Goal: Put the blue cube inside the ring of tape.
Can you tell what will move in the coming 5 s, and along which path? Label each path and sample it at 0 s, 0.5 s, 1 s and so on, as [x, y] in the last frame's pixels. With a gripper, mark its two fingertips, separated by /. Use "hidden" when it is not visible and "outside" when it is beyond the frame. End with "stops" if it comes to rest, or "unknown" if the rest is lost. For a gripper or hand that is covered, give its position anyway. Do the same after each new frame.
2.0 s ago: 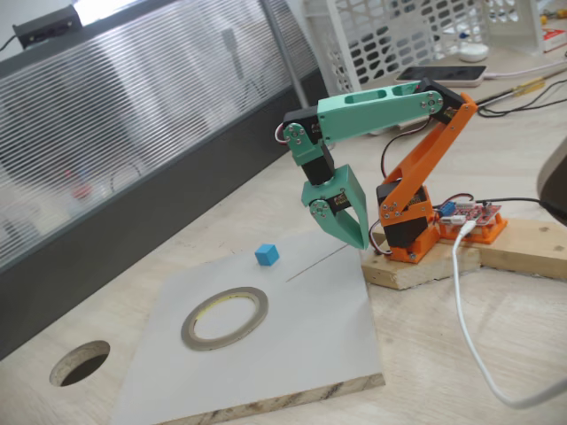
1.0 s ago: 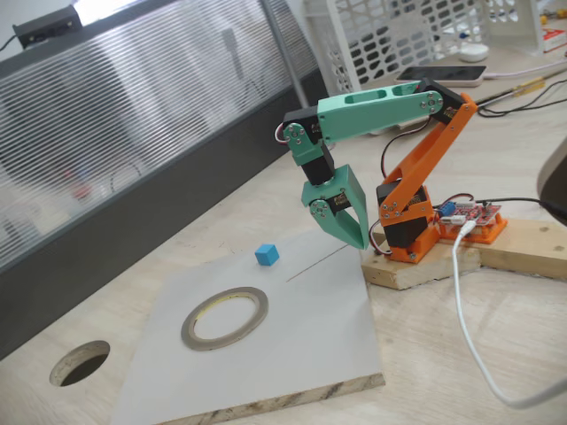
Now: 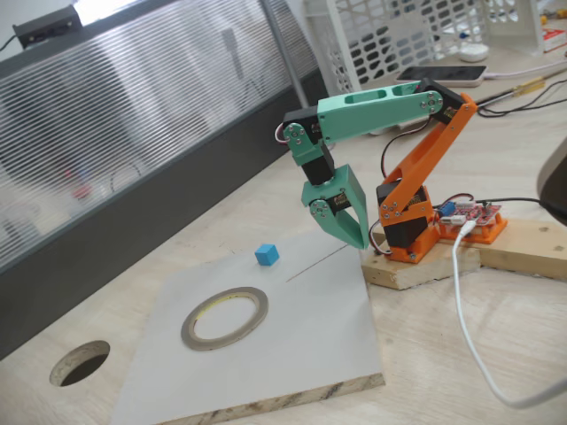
green gripper: [364, 249]/[367, 247] [364, 249]/[367, 247] [360, 244]/[364, 242] [351, 234]/[354, 233] [310, 215]/[314, 213] [288, 221]/[292, 219] [271, 234]/[275, 232] [259, 245]/[262, 243] [256, 249]/[260, 247] stops

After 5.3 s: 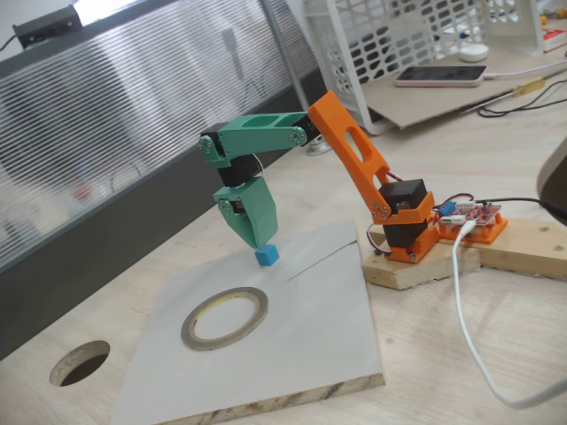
green gripper: [256, 249]/[260, 247] [224, 243]/[261, 247] [223, 243]/[262, 247] [231, 244]/[270, 246] [237, 245]/[276, 244] [235, 246]/[276, 245] [235, 246]/[276, 245] [243, 257]/[281, 254] [249, 265]/[285, 260] stops

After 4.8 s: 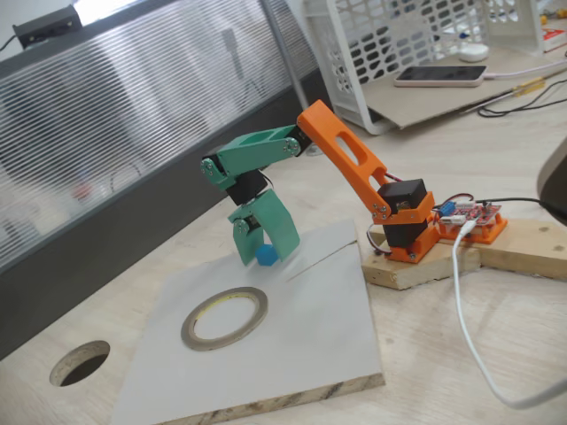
blue cube: [267, 255] [267, 255] [266, 255] [263, 255] [260, 255] [260, 255] [261, 255] [253, 240] [248, 220] [257, 239] [259, 269]
green gripper: [248, 265]/[284, 260] [243, 265]/[280, 261] [248, 267]/[273, 265] [249, 268]/[269, 266] [250, 268]/[265, 266] [251, 268]/[265, 267] [252, 268]/[267, 267] [243, 253]/[259, 253] [237, 234]/[252, 235] [247, 254]/[264, 252] [249, 287]/[270, 282]

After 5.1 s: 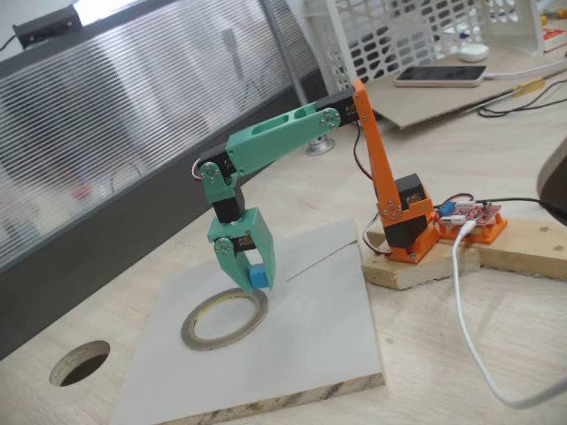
blue cube: [260, 275] [237, 284] [224, 285] [215, 287] [200, 290] [208, 291] [208, 293] [207, 294] [218, 293] [222, 292] [224, 292]
green gripper: [250, 294]/[271, 289] [227, 300]/[248, 298] [211, 301]/[233, 300] [202, 303]/[224, 302] [187, 306]/[209, 305] [198, 308]/[219, 304] [198, 309]/[219, 306] [198, 311]/[219, 308] [209, 311]/[230, 305] [214, 311]/[234, 305] [216, 310]/[235, 305]

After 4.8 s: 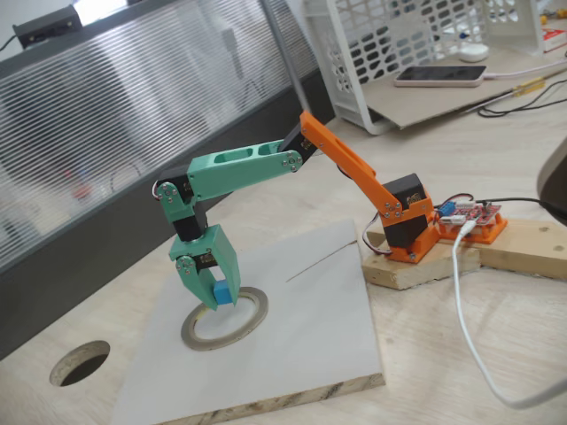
blue cube: [223, 292] [223, 294] [218, 306] [211, 311] stops
green gripper: [215, 311]/[235, 305] [213, 310]/[234, 305] [201, 313]/[229, 305] [195, 313]/[229, 305] [182, 297]/[219, 293] [176, 280]/[209, 278] [194, 270]/[206, 269] [218, 261]/[222, 260] [265, 257]/[269, 256] [324, 258]/[328, 256] [343, 256]/[346, 254]

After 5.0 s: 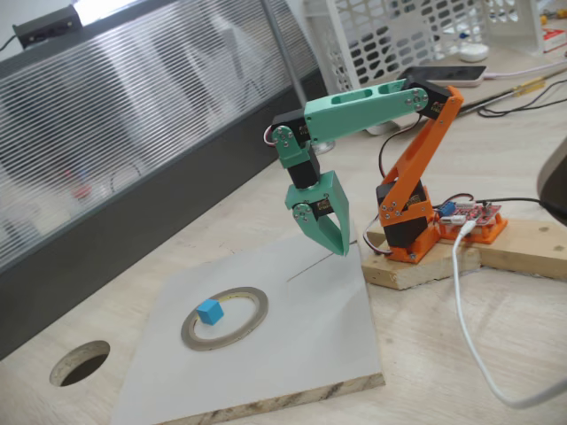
green gripper: [343, 256]/[346, 254] [340, 251]/[344, 250] [356, 257]/[360, 255] stops

